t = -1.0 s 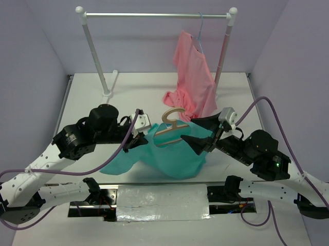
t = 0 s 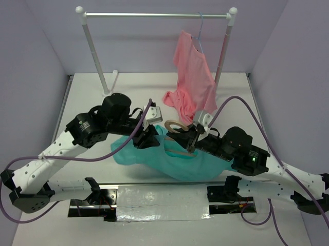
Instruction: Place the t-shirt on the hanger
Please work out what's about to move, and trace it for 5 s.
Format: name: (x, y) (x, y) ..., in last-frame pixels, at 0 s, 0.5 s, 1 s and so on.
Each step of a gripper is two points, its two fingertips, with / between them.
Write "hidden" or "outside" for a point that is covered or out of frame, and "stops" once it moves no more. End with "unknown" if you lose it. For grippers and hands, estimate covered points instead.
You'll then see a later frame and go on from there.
teal t-shirt: (175, 155) (178, 158) (180, 161) (180, 161) (180, 161) (180, 161) (180, 161) (179, 161) (177, 158) (170, 151) (157, 147)
wooden hanger: (184, 142) (185, 149) (181, 154) (180, 155) (180, 155) (182, 155) (184, 155) (184, 155) (183, 147) (173, 128) (157, 123)
robot's left gripper: (158, 134)/(160, 144) (153, 125)/(156, 138) (160, 124)/(162, 138) (159, 131)/(160, 145) (153, 138)/(152, 153) (151, 147)/(151, 160) (152, 155)/(152, 157) (152, 154)/(152, 160) (154, 156)/(154, 158) (147, 139)/(148, 141) (134, 140)/(135, 141)
robot's right gripper: (166, 131)/(167, 130) (171, 137)/(171, 135) (163, 147)/(164, 145) (162, 150)/(162, 149) (163, 149)/(163, 148) (166, 149)/(166, 148) (167, 149)/(167, 147) (168, 147)/(168, 146) (169, 144)/(169, 143) (183, 129)/(196, 117) (215, 122)/(228, 116)

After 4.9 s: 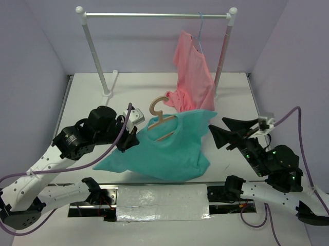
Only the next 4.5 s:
teal t-shirt: (160, 148) (149, 147) (135, 106) (129, 77) (131, 68) (129, 69) (127, 72) stops
wooden hanger: (162, 124) (144, 120) (132, 73) (125, 41) (123, 33) (119, 34) (118, 37) stops
robot's left gripper: (138, 140)/(139, 141) (124, 138)/(125, 140) (119, 97)/(121, 98) (122, 69)/(124, 69) (121, 57)/(123, 58) (112, 61)/(114, 61) (101, 62)/(120, 63) (105, 82)/(126, 86) (133, 125)/(148, 134) unknown
robot's right gripper: (207, 123)/(220, 116) (218, 122)/(231, 117) (216, 126)/(229, 120) (211, 131)/(223, 124) (215, 134)/(225, 126) (213, 136)/(223, 128) (213, 137)/(224, 128) (193, 133)/(208, 126) (188, 135)/(205, 129) unknown

